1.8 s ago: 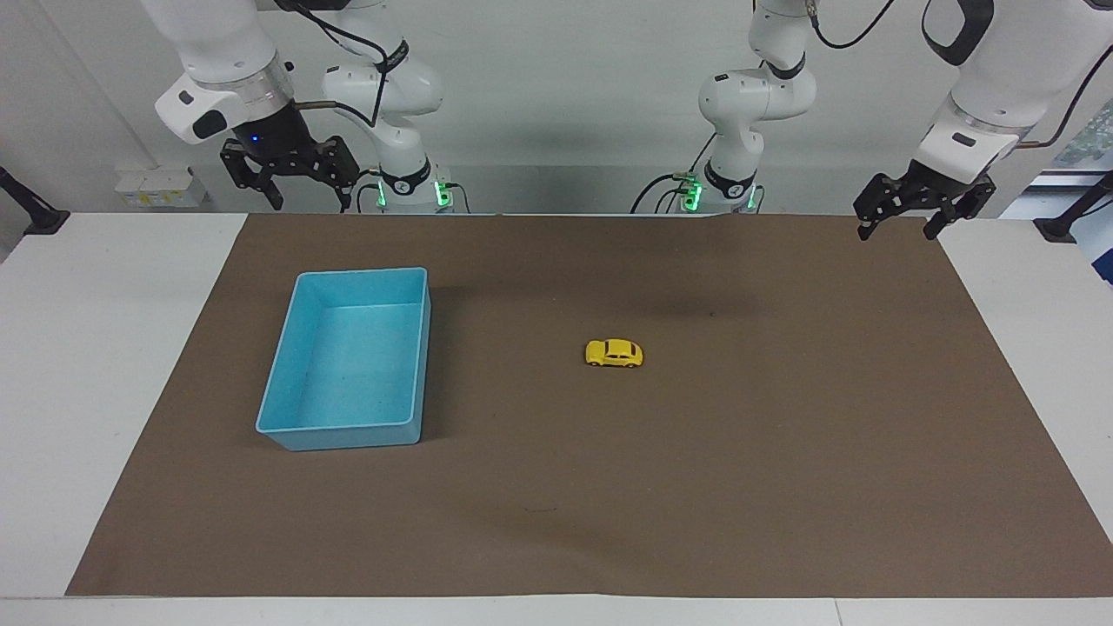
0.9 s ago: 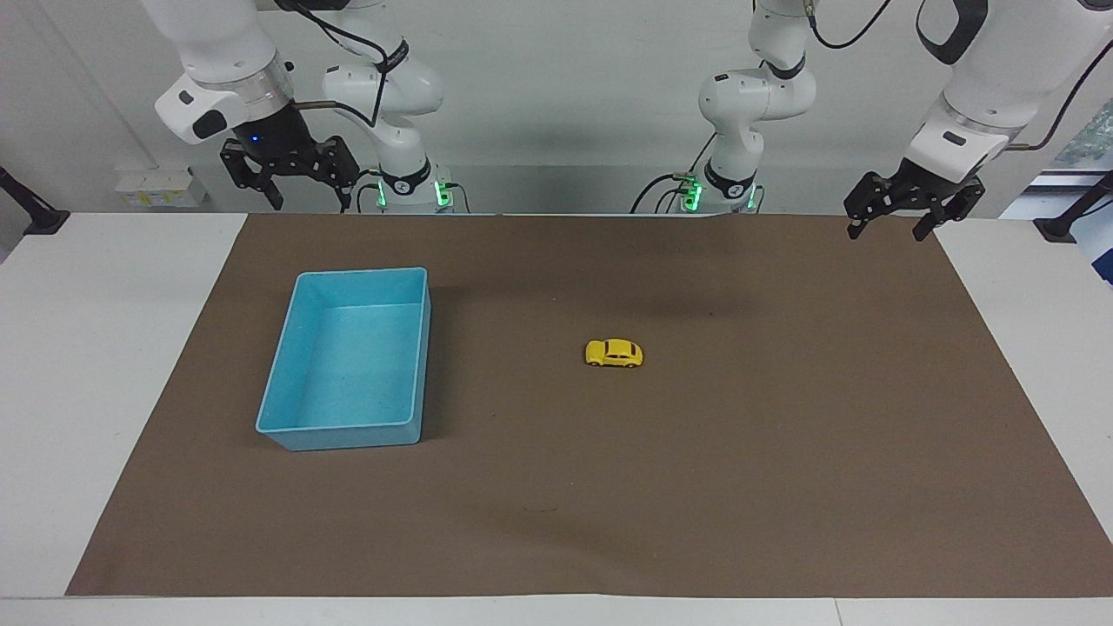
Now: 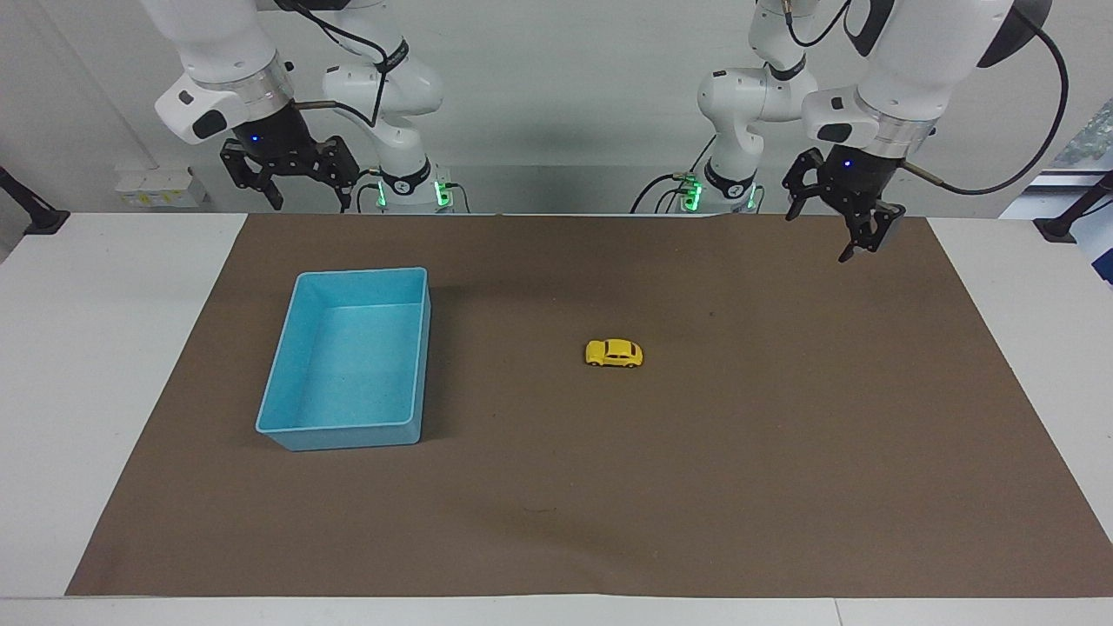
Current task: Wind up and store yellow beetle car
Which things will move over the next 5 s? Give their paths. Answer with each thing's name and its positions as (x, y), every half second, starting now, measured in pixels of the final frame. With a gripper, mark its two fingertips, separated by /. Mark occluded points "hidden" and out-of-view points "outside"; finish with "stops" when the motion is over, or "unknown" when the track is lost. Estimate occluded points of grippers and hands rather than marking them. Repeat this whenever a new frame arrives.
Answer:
yellow toy beetle car: (614, 353) (614, 353) (614, 353) (614, 353) (614, 353) (614, 353) (616, 353) (624, 354) (636, 355) (657, 356) (682, 358)
robot's left gripper: (797, 219)/(847, 257) (730, 251)/(762, 292) (670, 299)/(685, 341) (639, 329)/(652, 367) (621, 324)/(630, 362) (611, 327)/(619, 359) (615, 340)/(620, 358) (623, 341)/(629, 359) (638, 342)/(644, 360) (662, 344)/(669, 362) (678, 345)/(684, 364)

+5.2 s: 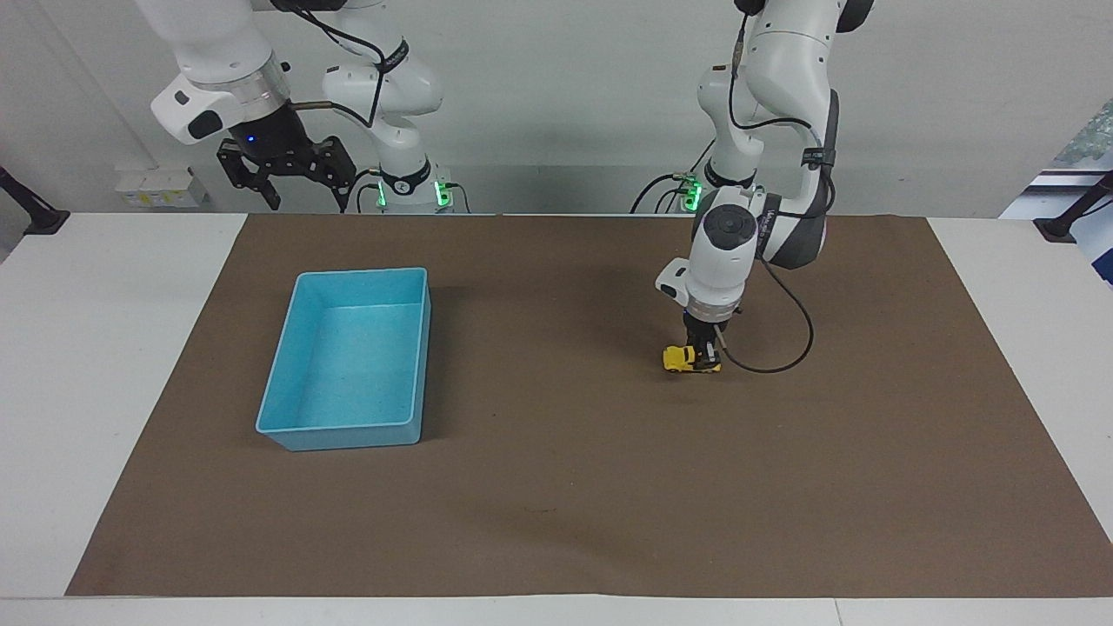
yellow toy beetle car: (690, 358) (679, 358) (563, 356) (462, 355) stops
robot's left gripper: (692, 346)/(697, 365) (705, 331)/(718, 370) (726, 321)/(761, 356) (797, 316)/(856, 336) (831, 292)/(894, 292) (836, 257)/(899, 255) (841, 247)/(899, 247) (843, 234)/(902, 234) stops
robot's right gripper: (279, 204)/(342, 204) (279, 204)/(342, 204) (279, 205)/(342, 204) (285, 209)/(349, 198) (307, 219)/(366, 193) (335, 239)/(380, 202) (384, 276)/(411, 233) (416, 316)/(432, 272) (428, 337)/(443, 295) (441, 359)/(453, 317) (444, 370)/(457, 330)

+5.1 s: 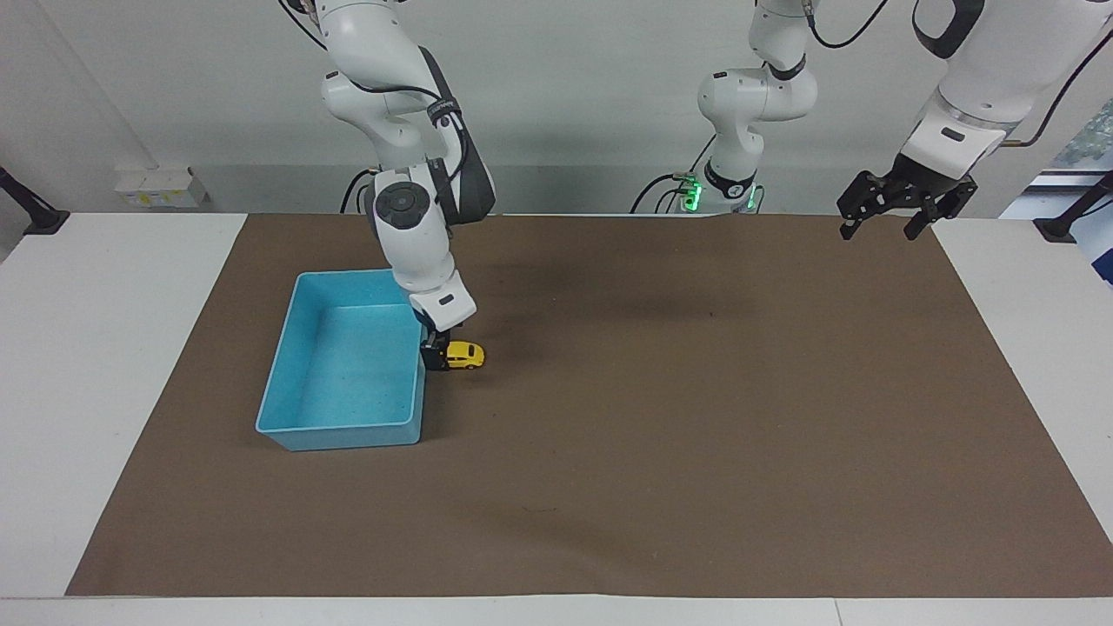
yellow toy beetle car: (456, 355) (456, 355) (457, 355) (464, 356) (479, 348) (444, 330) (393, 329) (366, 333) (371, 345) stops
robot's right gripper: (447, 374)/(459, 334) (455, 375)/(464, 341) (457, 368)/(463, 346) (467, 365)/(471, 347) (484, 358)/(489, 338) (446, 337)/(454, 317) (391, 339)/(399, 318) (368, 343)/(375, 322) (375, 352)/(380, 333) (374, 360)/(379, 340) (368, 369)/(381, 329)

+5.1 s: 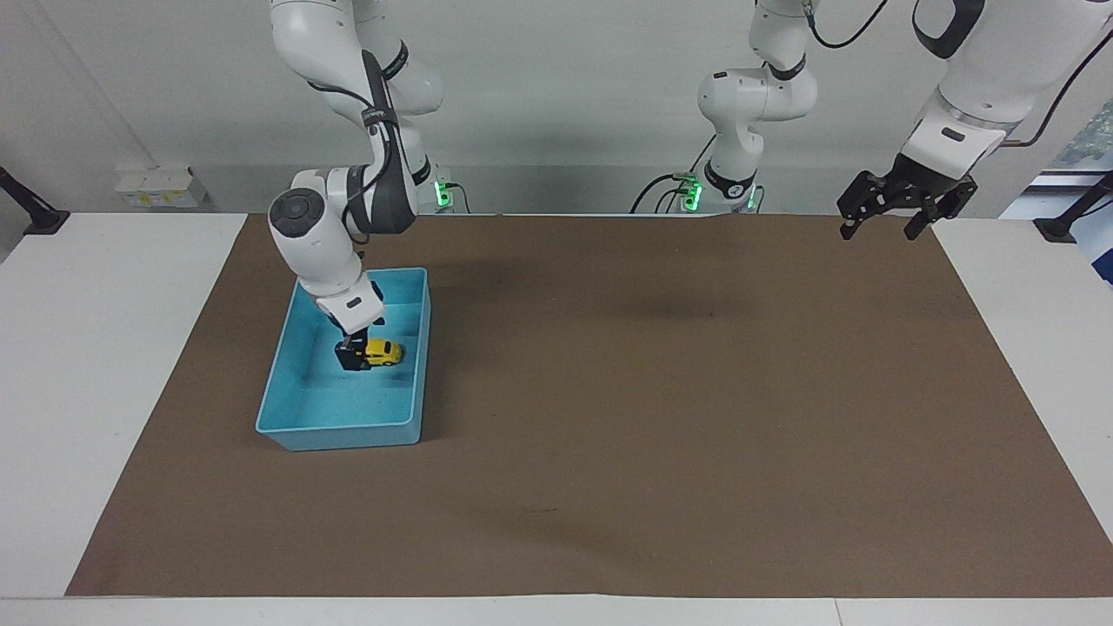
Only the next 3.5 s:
robot's right gripper: (366, 367)/(379, 326) (345, 342)/(370, 299) (312, 289)/(357, 254) (266, 250)/(327, 229) (252, 214)/(318, 208) (220, 214)/(287, 211) (226, 213)/(294, 208) (217, 211)/(285, 207)

